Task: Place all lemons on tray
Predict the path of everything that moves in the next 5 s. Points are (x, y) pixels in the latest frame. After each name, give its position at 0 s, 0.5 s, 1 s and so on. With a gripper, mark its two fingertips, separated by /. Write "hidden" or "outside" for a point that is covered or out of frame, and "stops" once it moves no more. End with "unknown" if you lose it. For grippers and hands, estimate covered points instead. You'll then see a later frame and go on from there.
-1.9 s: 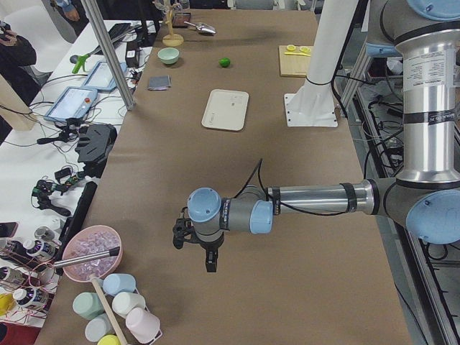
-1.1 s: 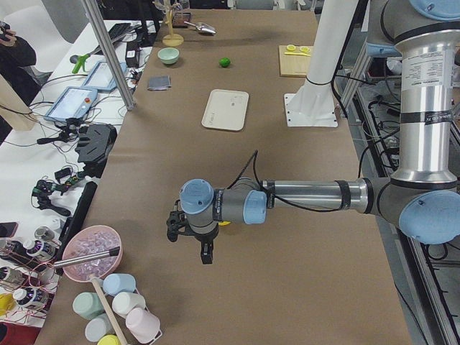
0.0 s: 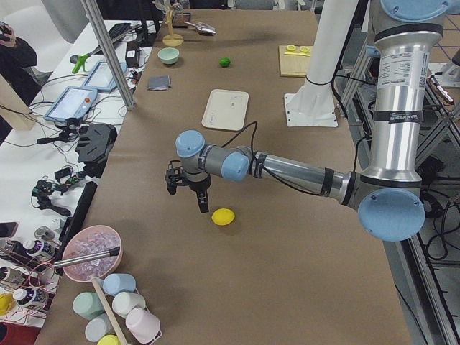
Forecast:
yellow lemon: (223, 216) (223, 216) (223, 216) (223, 216) (223, 216) (224, 216) (224, 214) (221, 210) (208, 195) (197, 174) (189, 138)
robot's left gripper: (205, 211)/(204, 190) (209, 215)/(208, 195) (213, 223)/(212, 203) (215, 224)/(213, 205) (217, 225)/(215, 206) (218, 225)/(215, 208) (218, 223)/(216, 211) (218, 219)/(217, 206) (207, 211)/(207, 198) (189, 182)/(189, 170) (176, 142)/(177, 131)
robot's right gripper: (222, 11)/(224, 5) (219, 14)/(221, 8) (217, 18)/(219, 12) (216, 25)/(217, 19) (217, 39)/(218, 32) (221, 53)/(221, 46) (226, 60)/(225, 54) (227, 65)/(225, 58) stops

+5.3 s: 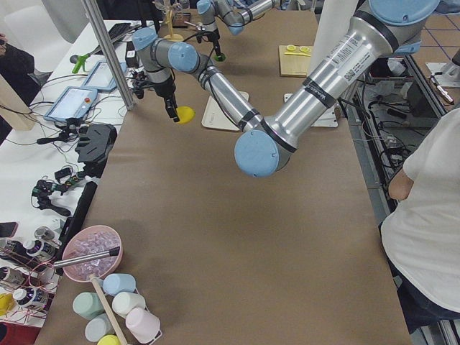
yellow lemon: (183, 114) (200, 102) (210, 104) (219, 108) (222, 113) (223, 116) (222, 118) hidden hidden hidden hidden
green lime: (220, 58) hidden hidden hidden hidden hidden (227, 97) stops
robot's left gripper: (177, 122)/(177, 113) (194, 109)/(191, 101) (207, 110)/(204, 103) (215, 113)/(213, 107) (219, 118)/(217, 111) (219, 122)/(217, 115) (216, 120)/(214, 109) (204, 120)/(201, 108) (199, 144)/(199, 130) (196, 169)/(196, 153) (198, 206)/(200, 187)
robot's right gripper: (220, 61)/(220, 57) (218, 60)/(217, 57) (217, 66)/(216, 63) (220, 76)/(218, 73) (222, 86)/(220, 84) (226, 93)/(222, 90) (228, 96)/(223, 92) (218, 86)/(214, 82) (204, 67)/(202, 63) (205, 51)/(205, 47) (219, 37)/(218, 33)

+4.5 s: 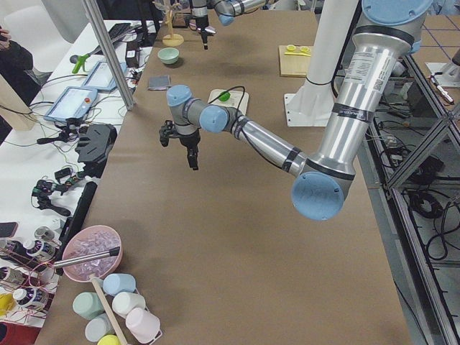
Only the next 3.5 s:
robot's left gripper: (196, 169)/(196, 153) (198, 206)/(200, 187) (201, 237)/(203, 214) (202, 262)/(205, 236) (206, 260)/(208, 233) (205, 253)/(207, 226) (199, 254)/(201, 228) (198, 253)/(201, 227)
robot's right gripper: (205, 51)/(205, 47) (219, 37)/(218, 33) (222, 25)/(222, 20) (224, 14)/(226, 7) (225, 12)/(227, 5) stops

